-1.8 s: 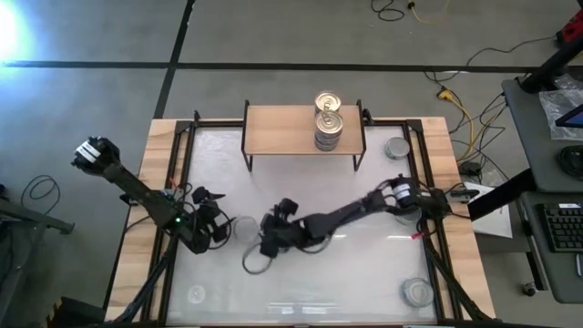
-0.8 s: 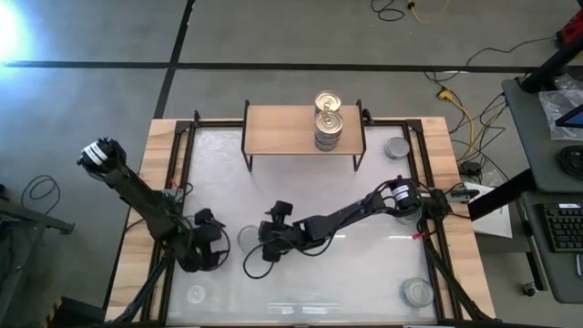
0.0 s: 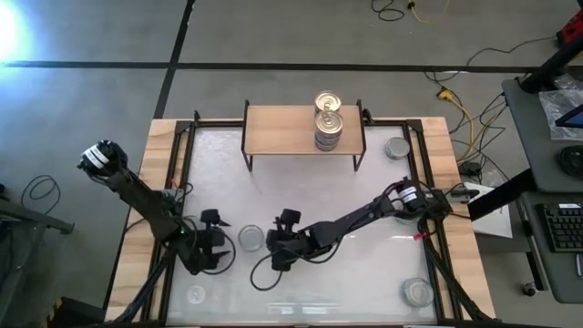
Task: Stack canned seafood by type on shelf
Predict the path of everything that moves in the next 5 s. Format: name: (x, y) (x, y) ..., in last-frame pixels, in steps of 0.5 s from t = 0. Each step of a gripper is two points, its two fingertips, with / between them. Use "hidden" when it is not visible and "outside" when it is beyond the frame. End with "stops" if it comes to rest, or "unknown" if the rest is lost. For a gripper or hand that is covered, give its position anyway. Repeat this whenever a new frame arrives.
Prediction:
short silver can: (251, 238) (251, 238) (245, 236) (245, 240) (249, 243) (253, 222) (259, 190) (266, 145) (271, 140) stops
robot's left gripper: (230, 226)/(230, 250) (239, 228)/(232, 251) (250, 229)/(242, 252) (256, 234)/(248, 257) (259, 234)/(253, 258) (259, 226)/(255, 249) (260, 176)/(261, 202) (268, 132)/(270, 155) (272, 130)/(271, 152) stops
robot's right gripper: (269, 248)/(274, 224) (265, 248)/(270, 225) (263, 239)/(268, 216) (264, 237)/(269, 215) (265, 236)/(270, 214) (272, 232)/(276, 208) (286, 222)/(289, 194) (281, 185)/(286, 159) (267, 147)/(272, 139) (272, 138)/(272, 138) (275, 139)/(275, 138)

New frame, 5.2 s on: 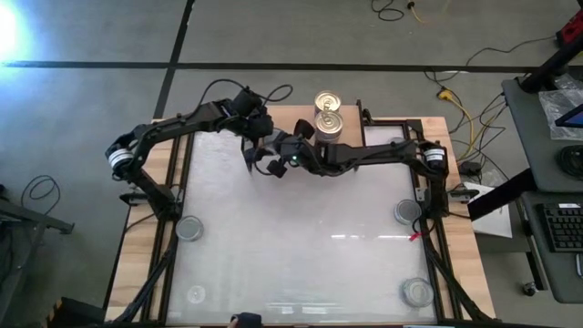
robot's left gripper: (275, 132)/(273, 154) (275, 132)/(273, 153) (276, 134)/(272, 156) (273, 131)/(270, 153) (273, 130)/(271, 152) (271, 132)/(270, 153) (272, 131)/(270, 153) (269, 129)/(270, 150) (267, 131)/(268, 152) (264, 131)/(265, 152) (261, 122)/(263, 145)

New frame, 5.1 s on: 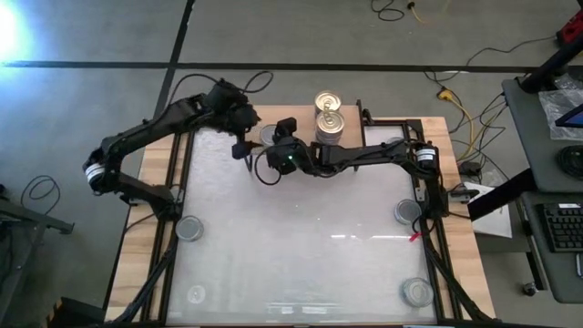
short silver can: (271, 137) (271, 137) (271, 133) (273, 125) (275, 116) stops
short silver can: (189, 228) (189, 228) (189, 228) (189, 228) (189, 228) (189, 228) (189, 228) (213, 228) (237, 229) (257, 229) (263, 226)
robot's left gripper: (261, 122)/(263, 145) (271, 125)/(271, 139) (271, 132)/(272, 133) (273, 115)/(273, 115) (276, 113)/(276, 113) (277, 152)/(277, 152) (226, 241)/(226, 241) (198, 230)/(198, 230) (201, 229)/(201, 229) (236, 243)/(236, 243) (241, 232)/(241, 232)
robot's right gripper: (272, 138)/(272, 138) (292, 154)/(292, 154) (316, 165)/(316, 165) (316, 166)/(316, 166) (321, 165)/(321, 165) (320, 177)/(320, 176) (323, 202)/(323, 202) (316, 233)/(316, 233) (314, 238)/(314, 237) (310, 227)/(310, 226) (290, 222)/(290, 222)

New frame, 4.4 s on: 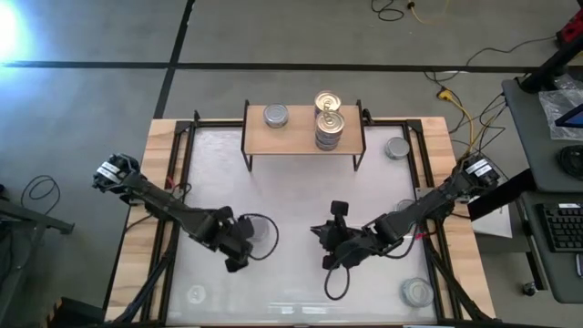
short silver can: (256, 230) (262, 226) (268, 223) (274, 220) (274, 220) (274, 220) (274, 222) (273, 219) (270, 209) (265, 179) (268, 153)
robot's left gripper: (240, 241)/(240, 241) (239, 235)/(239, 235) (257, 217)/(257, 217) (254, 221)/(254, 223) (260, 212)/(262, 229) (272, 214)/(272, 236) (279, 218)/(279, 242) (279, 219)/(280, 240) (273, 214)/(272, 234) (261, 167)/(260, 190) (265, 145)/(264, 166)
robot's right gripper: (311, 230)/(311, 229) (294, 224)/(294, 224) (286, 213)/(286, 213) (290, 218)/(290, 218) (289, 217)/(289, 216) (287, 215)/(287, 215) (291, 215)/(291, 215) (302, 222)/(302, 222) (302, 216)/(302, 215) (283, 190)/(283, 189) (275, 155)/(275, 155)

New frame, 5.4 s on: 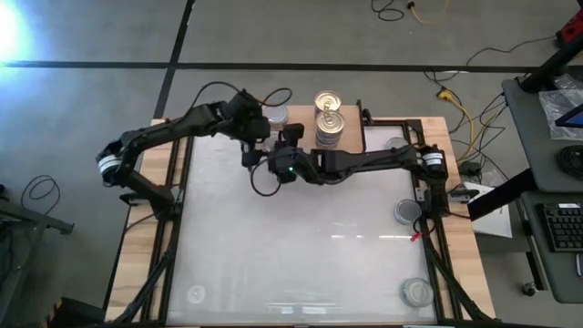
robot's left gripper: (271, 135)/(270, 155) (273, 132)/(273, 152) (269, 129)/(269, 151) (258, 145)/(259, 168) (260, 146)/(263, 171) (277, 129)/(284, 146) (280, 132)/(280, 133) (273, 136)/(273, 136) (272, 134)/(272, 134) (273, 139)/(273, 139) (265, 224)/(265, 224)
robot's right gripper: (277, 143)/(277, 142) (277, 143)/(277, 143) (277, 145)/(277, 144) (274, 140)/(274, 140) (280, 136)/(280, 136) (300, 160)/(300, 159) (304, 165)/(304, 165) (309, 172)/(309, 172) (323, 179)/(323, 178) (339, 204)/(339, 203) (371, 258)/(371, 258)

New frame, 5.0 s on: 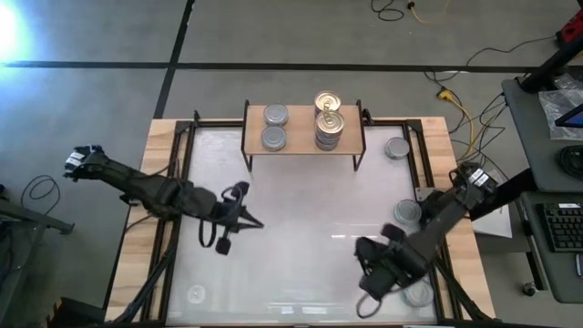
short silver can: (416, 292) (416, 292) (416, 292) (380, 274) (348, 260) (344, 259) (328, 254) (315, 251) (307, 246) (299, 235) (291, 225)
robot's left gripper: (265, 224)/(265, 224) (253, 271)/(253, 271) (250, 284)/(250, 284) (266, 273)/(266, 273) (283, 252)/(283, 255) (292, 254)/(291, 266) (298, 250)/(299, 267) (302, 239)/(303, 263) (306, 238)/(306, 263) (313, 240)/(312, 265) (303, 235)/(305, 259)
robot's right gripper: (371, 258)/(371, 258) (410, 290)/(410, 290) (425, 294)/(425, 294) (368, 271)/(368, 271) (327, 245)/(327, 244) (377, 264)/(377, 264) (338, 263)/(338, 263) (328, 257)/(328, 257) (321, 254)/(321, 254) (320, 253)/(320, 253) (316, 249)/(316, 249)

